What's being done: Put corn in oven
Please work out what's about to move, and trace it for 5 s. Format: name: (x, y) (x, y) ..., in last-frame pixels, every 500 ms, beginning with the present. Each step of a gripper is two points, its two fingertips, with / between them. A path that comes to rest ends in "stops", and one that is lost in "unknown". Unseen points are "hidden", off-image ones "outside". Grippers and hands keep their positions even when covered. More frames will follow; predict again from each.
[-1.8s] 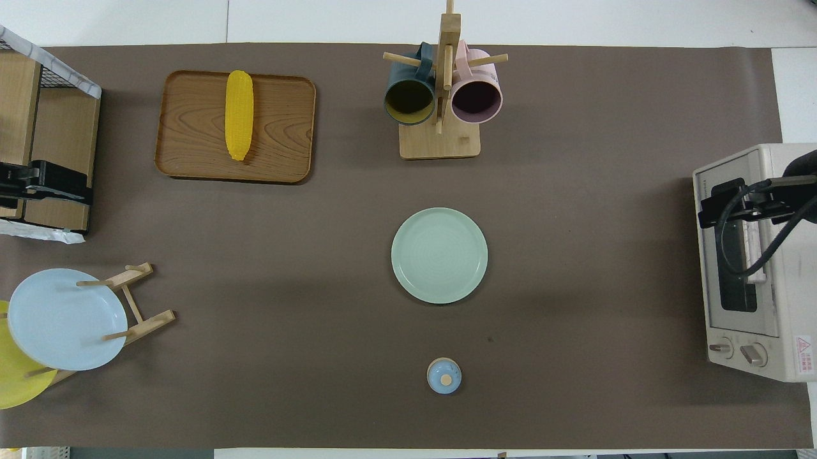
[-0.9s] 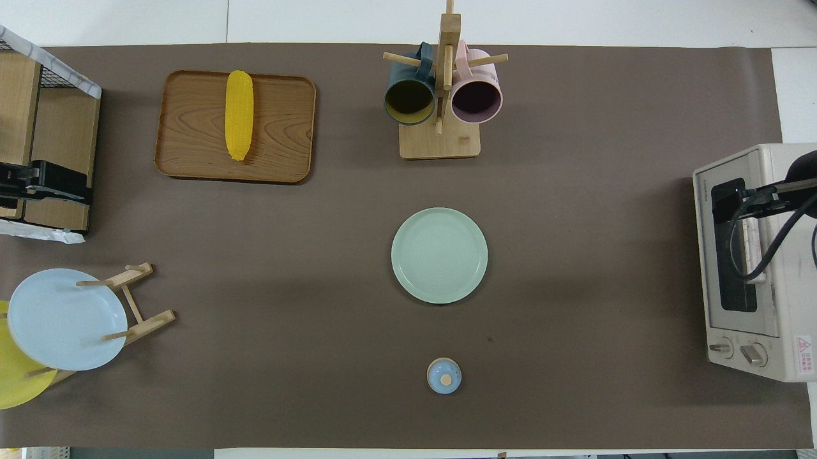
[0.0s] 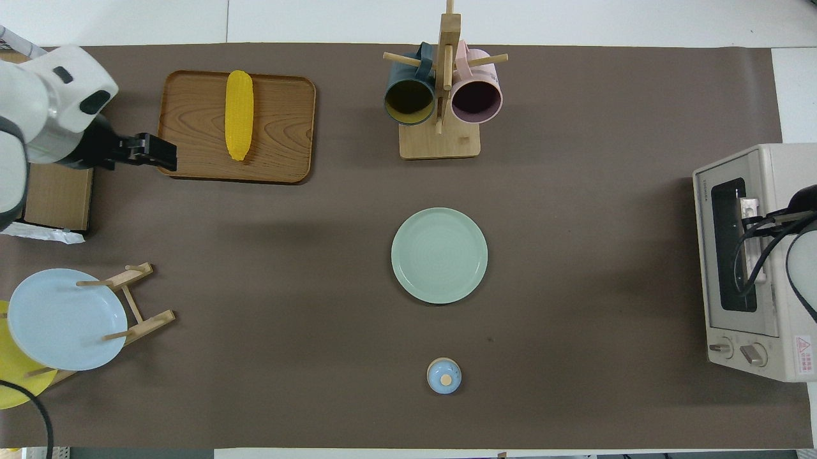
yellow corn cob: (239, 115) (239, 115) (239, 115) (241, 115) (247, 116) (294, 154) (390, 236) (431, 256) stops
toaster oven door: (737, 244) (737, 244) (722, 244) (704, 244) (684, 247) (672, 248) (666, 249) stops
robot's left gripper: (171, 161)/(113, 161) (244, 126)/(199, 125) (252, 111)/(209, 110) (256, 110)/(217, 110) (257, 108)/(232, 108) (297, 141)/(268, 144) (413, 228)/(384, 230) (445, 248)/(418, 248) (451, 248)/(411, 248) (365, 193)/(314, 203) (196, 148)/(140, 160)
robot's right gripper: (752, 231)/(752, 231) (748, 233)/(747, 233) (725, 235)/(725, 235) (684, 237)/(683, 237) (643, 238)/(643, 238) (630, 238)/(629, 238) (623, 241)/(622, 241) (613, 246)/(613, 246) (613, 246)/(612, 246) (574, 248)/(556, 248) (468, 263)/(440, 262)

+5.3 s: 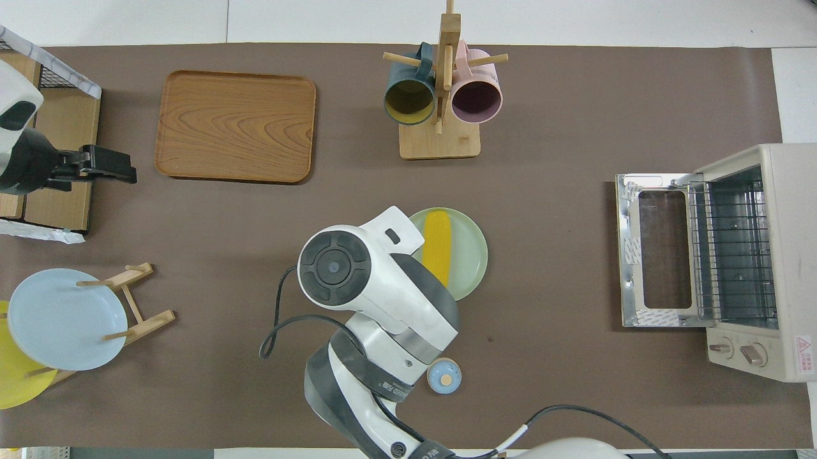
yellow corn cob: (437, 258) (437, 258) (437, 257) (441, 257) (469, 247) (553, 244) (606, 244) hidden hidden hidden hidden
pale green plate: (439, 255) (439, 255) (439, 255) (442, 254) (466, 247) (553, 246) (609, 247) hidden hidden hidden hidden
robot's left gripper: (129, 171)/(68, 180) (120, 208)/(55, 215) (108, 202)/(43, 211) (110, 199)/(47, 208) (111, 195)/(47, 204) (103, 194)/(37, 203) (100, 198)/(33, 207) (102, 196)/(36, 205) (103, 190)/(37, 199) stops
robot's right gripper: (395, 270)/(365, 268) (382, 259)/(362, 258) (397, 262)/(378, 262) (405, 262)/(389, 263) (418, 257)/(417, 257) (476, 246)/(475, 246) (616, 259)/(615, 259) (665, 263)/(663, 263) (686, 261)/(685, 261) (706, 259)/(703, 259) (707, 257)/(696, 259)

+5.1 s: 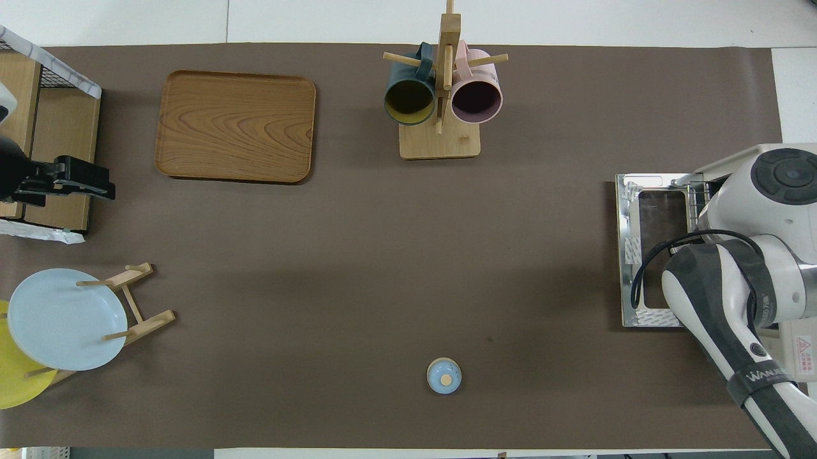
toaster oven door: (661, 250) (661, 250) (661, 250) (661, 250) (661, 250) (664, 249) (682, 246) (712, 244) (736, 244) stops
robot's right gripper: (706, 256)/(695, 258) (662, 261)/(661, 261) (613, 286)/(613, 286) (611, 299)/(610, 299) (617, 302)/(617, 302) (620, 302)/(619, 302) (658, 285)/(657, 285) (709, 282)/(708, 282) (762, 283)/(761, 283) (785, 274)/(784, 274) (760, 254)/(754, 255)

